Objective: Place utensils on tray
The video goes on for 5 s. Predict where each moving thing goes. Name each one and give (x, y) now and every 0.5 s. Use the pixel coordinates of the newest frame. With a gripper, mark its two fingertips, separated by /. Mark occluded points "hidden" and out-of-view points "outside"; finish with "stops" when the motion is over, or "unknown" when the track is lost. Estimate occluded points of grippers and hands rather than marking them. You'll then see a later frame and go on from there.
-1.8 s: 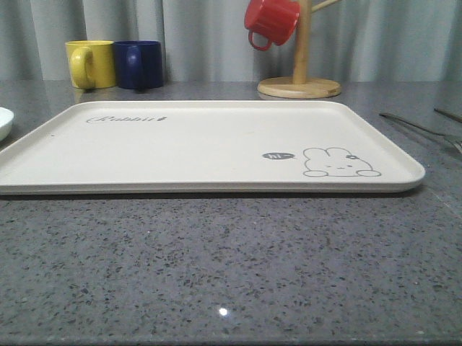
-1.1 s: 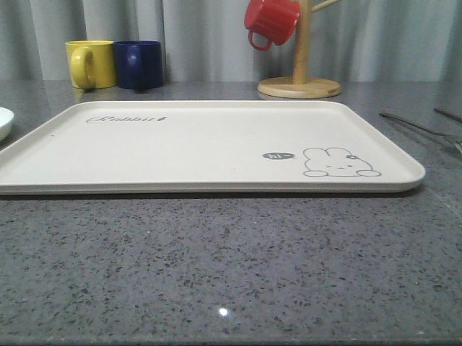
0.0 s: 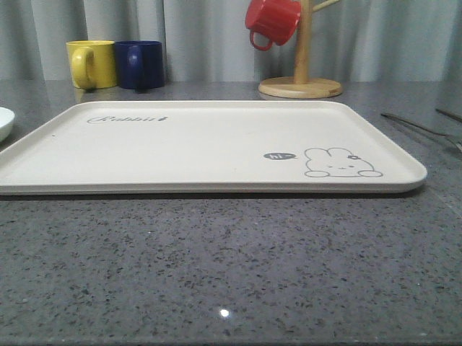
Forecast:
white plate: (5, 123) (5, 123) (4, 123) (8, 119) (52, 71) (99, 45) (112, 91) (123, 129) stops
left gripper: outside outside outside outside outside (26, 29)/(15, 41) (29, 44)/(18, 50) (17, 40)/(10, 43) outside outside outside

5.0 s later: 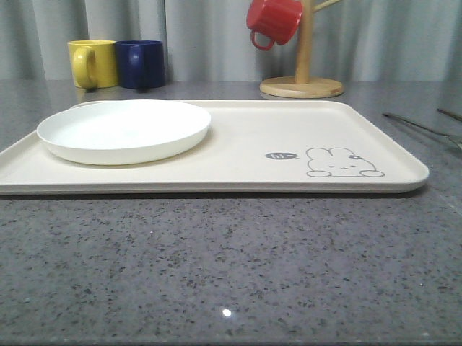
metal fork: (427, 130) (427, 130) (427, 130) (427, 130) (426, 130) (385, 104) (331, 100) (285, 122) (248, 139) (244, 139) (243, 139)
right gripper: outside outside outside (424, 130)/(459, 126) (428, 134)/(448, 132) (380, 108)/(391, 108) (321, 101)/(334, 101) (277, 121)/(294, 122) (253, 128)/(276, 129) (303, 82)/(347, 80) (362, 93)/(395, 91)

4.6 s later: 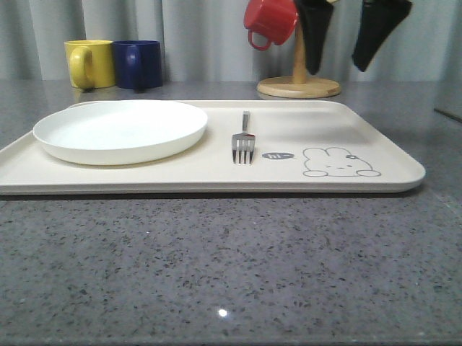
pair of metal chopsticks: (450, 115) (450, 115) (450, 115) (450, 115) (429, 85) (389, 81) (346, 107) (304, 133) (295, 138) stops
right gripper: (313, 73)/(361, 70) (375, 98)/(403, 96) (437, 123)/(445, 123) (461, 135)/(461, 135) (442, 101)/(450, 100) (396, 92)/(416, 92) (341, 115)/(371, 117) (287, 137)/(326, 142) (354, 85)/(398, 83) outside outside

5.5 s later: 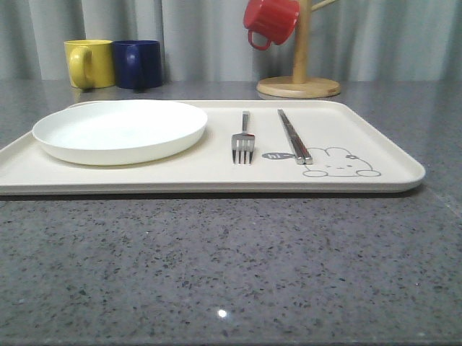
metal spoon: hidden hidden (427, 45) (393, 83) (359, 122) (346, 138) stops
right gripper: outside outside (426, 44)/(437, 44) (384, 79)/(406, 81) (341, 115)/(375, 118) (384, 78)/(422, 79) outside outside outside outside outside

